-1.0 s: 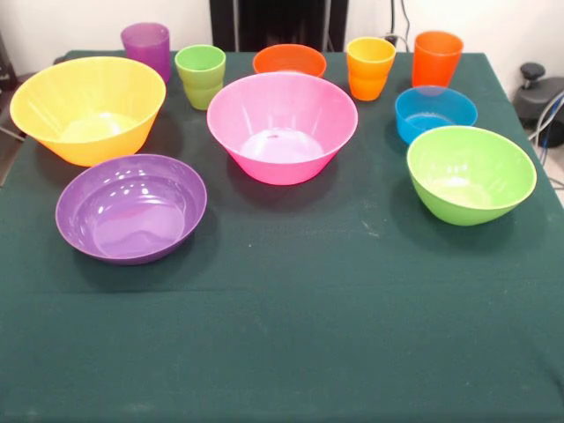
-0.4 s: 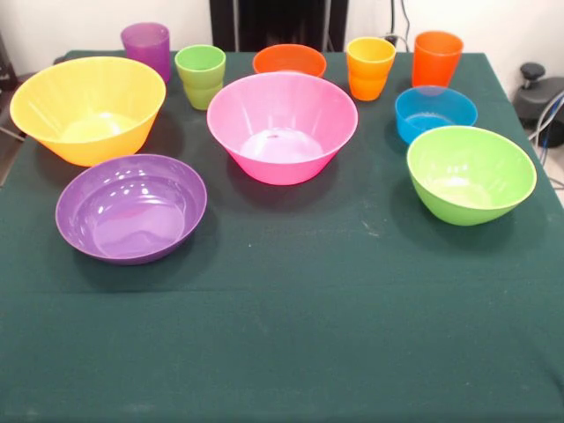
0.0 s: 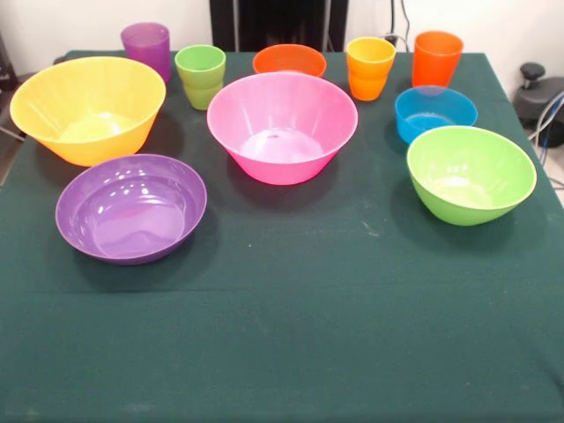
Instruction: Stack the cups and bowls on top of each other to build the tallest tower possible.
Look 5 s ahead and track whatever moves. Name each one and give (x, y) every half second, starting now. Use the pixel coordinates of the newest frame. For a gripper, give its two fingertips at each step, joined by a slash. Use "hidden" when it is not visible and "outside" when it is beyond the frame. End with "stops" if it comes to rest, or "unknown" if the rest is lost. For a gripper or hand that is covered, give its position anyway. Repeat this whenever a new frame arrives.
robot gripper: outside (226, 11)/(264, 18) (230, 30)/(266, 36) (229, 46)/(264, 52) (232, 53)/(268, 62) (233, 58)/(269, 69) (230, 52)/(263, 68) (229, 46)/(259, 64) (230, 49)/(256, 69) (227, 57)/(251, 78) (226, 65)/(250, 86)

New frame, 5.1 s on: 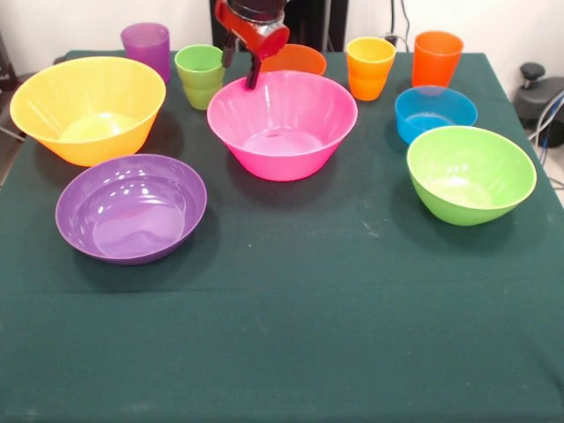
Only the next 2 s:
pink bowl: (282, 124) (282, 125) (279, 120) (277, 114) (276, 113)
robot gripper: (226, 67)/(250, 88) (231, 75)/(255, 96) (232, 84)/(255, 106) (231, 91)/(253, 114) (231, 92)/(252, 115)

